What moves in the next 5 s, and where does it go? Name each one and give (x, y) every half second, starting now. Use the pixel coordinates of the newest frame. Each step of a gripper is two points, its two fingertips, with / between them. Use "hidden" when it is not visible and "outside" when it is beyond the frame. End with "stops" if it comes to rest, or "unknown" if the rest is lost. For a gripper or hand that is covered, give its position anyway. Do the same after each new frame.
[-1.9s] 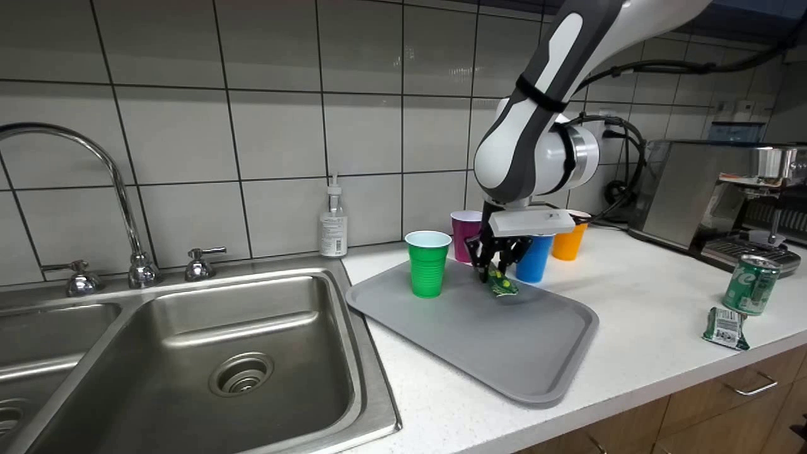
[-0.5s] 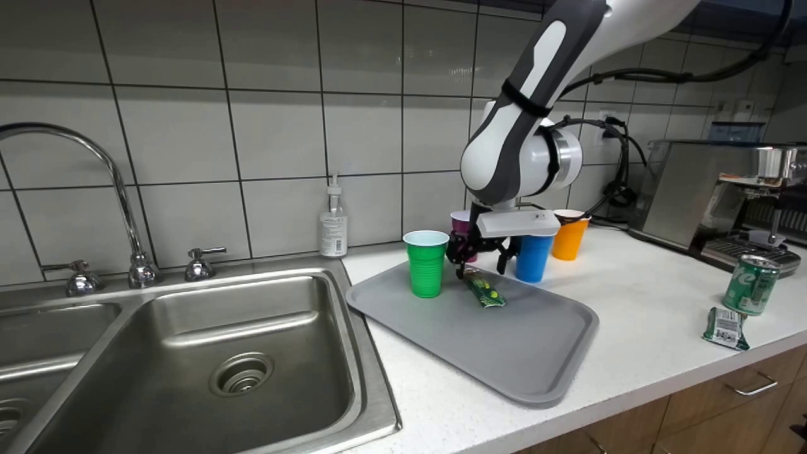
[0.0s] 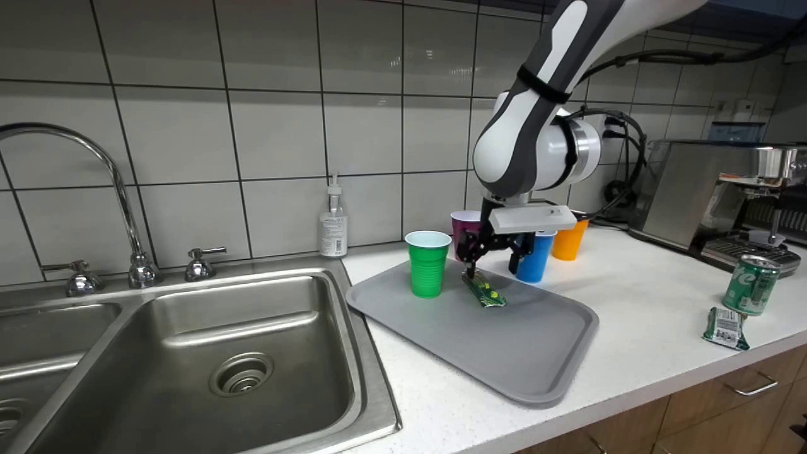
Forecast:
gripper: (510, 271)/(472, 277) (542, 271)/(502, 277) (580, 266)/(537, 271) (616, 262)/(570, 265) (643, 259)/(593, 261) (662, 262)/(609, 261) (686, 269)/(629, 265) (705, 277)/(645, 271) (731, 285)/(667, 275) (755, 298)/(689, 283) (761, 310)/(694, 291)

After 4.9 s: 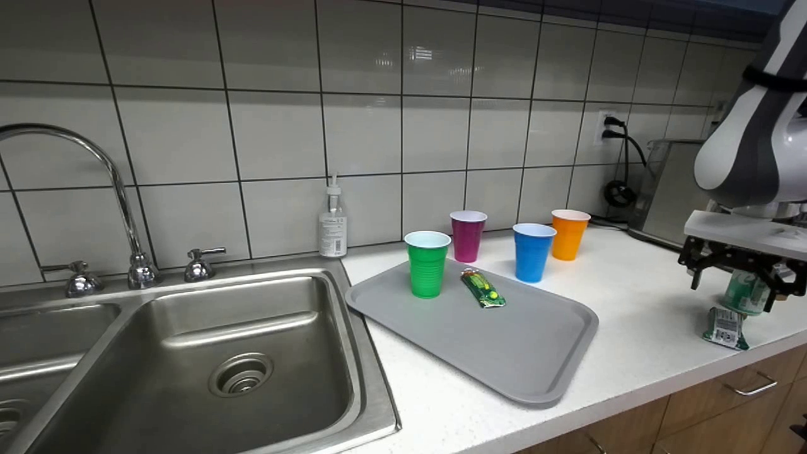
green and white snack bar: (725, 328) (725, 328) (725, 328) (725, 328) (722, 327) (715, 324) (698, 315) (683, 303) (674, 294) (665, 289) (649, 285)
gripper: (765, 307)/(698, 288) (742, 314)/(679, 294) (742, 323)/(680, 303) (747, 328)/(685, 308) (746, 331)/(692, 314) (729, 328)/(703, 320) (713, 320)/(687, 313) (690, 304)/(666, 299) (681, 296)/(656, 294) (670, 289)/(645, 289) (651, 284)/(628, 286)

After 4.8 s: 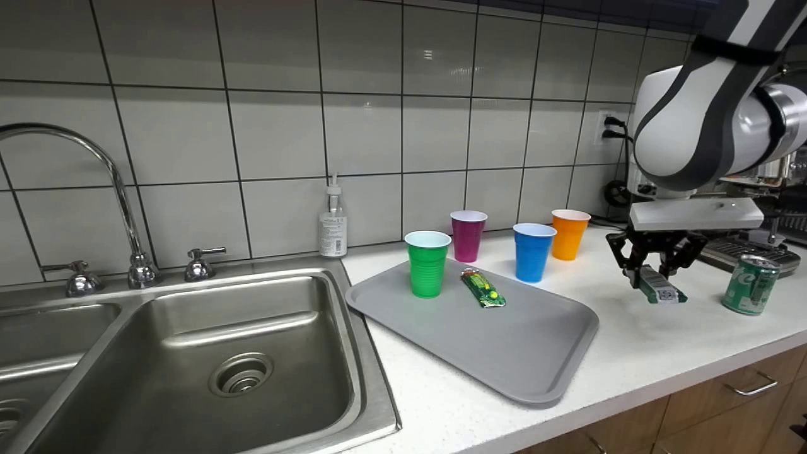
green and white snack bar: (658, 285) (635, 285) (612, 285) (586, 288) (563, 295) (538, 302) (515, 316) (498, 324) (487, 330) (480, 338) (480, 338)
gripper: (659, 285)/(636, 286) (640, 285)/(617, 286) (613, 284)/(591, 286) (586, 286)/(566, 289) (562, 290)/(543, 295) (537, 298)/(519, 304) (513, 312)/(495, 319) (496, 320)/(479, 327) (489, 320)/(472, 328) (496, 306)/(460, 324) (499, 293)/(461, 309)

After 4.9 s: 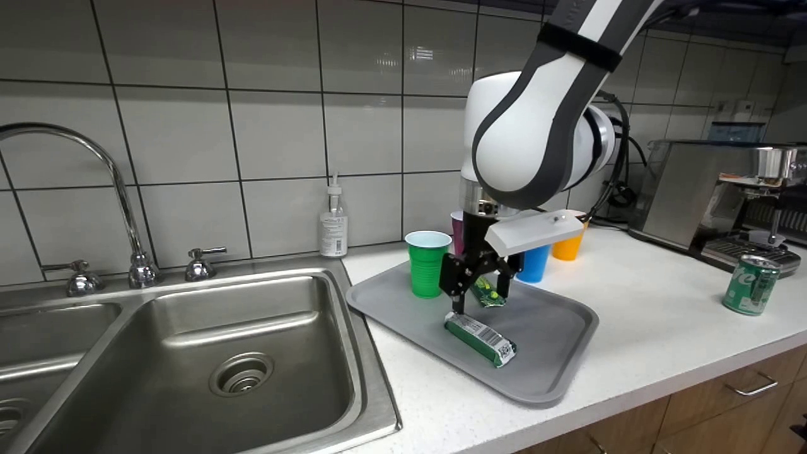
gripper: (498, 295)/(460, 311) (513, 275)/(473, 288) (548, 257)/(507, 267) (583, 243)/(540, 249) (615, 238)/(569, 243) (646, 235)/(597, 237) (683, 234)/(628, 233) (730, 236)/(669, 232) (776, 242)/(709, 235) (803, 256)/(732, 246) (799, 265)/(732, 253)

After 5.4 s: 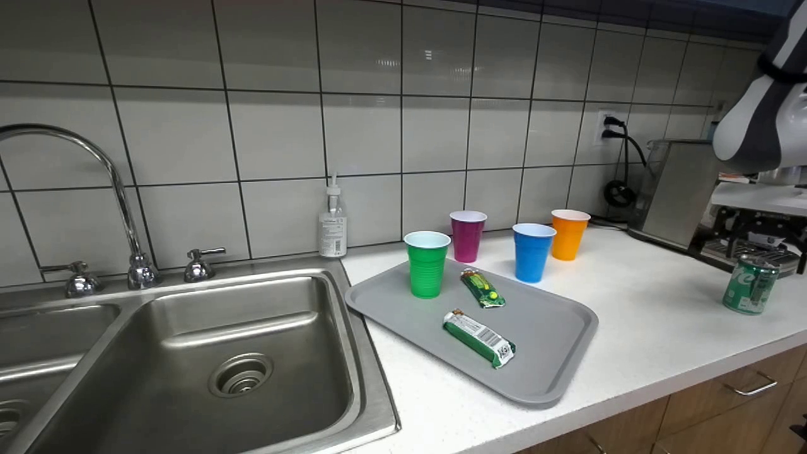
green soda can: (750, 285) (750, 285) (749, 284) (749, 283) (742, 279) (726, 275) (700, 272) (676, 267) (647, 269) (615, 272) (586, 278)
gripper: (799, 270)/(733, 257) (795, 273)/(731, 261) (787, 279)/(732, 269) (777, 280)/(735, 271) (770, 274)/(728, 267) (751, 269)/(710, 264) (724, 264)/(685, 261) (699, 258)/(660, 257) (668, 260)/(631, 259) (633, 261)/(598, 261) (602, 265)/(568, 267)

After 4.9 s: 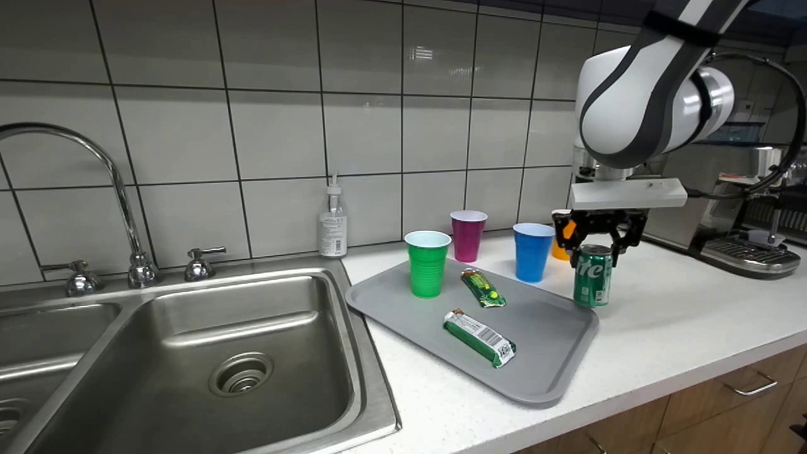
green soda can: (593, 276) (568, 281) (553, 286) (549, 292) (549, 297) stops
gripper: (609, 264)/(575, 266) (582, 268)/(550, 271) (566, 272)/(534, 276) (563, 277)/(531, 281) (565, 279)/(529, 284) (569, 270)/(521, 276) (564, 255)/(517, 260) (558, 240)/(510, 244) (553, 230)/(505, 233) (554, 230)/(505, 234) unknown

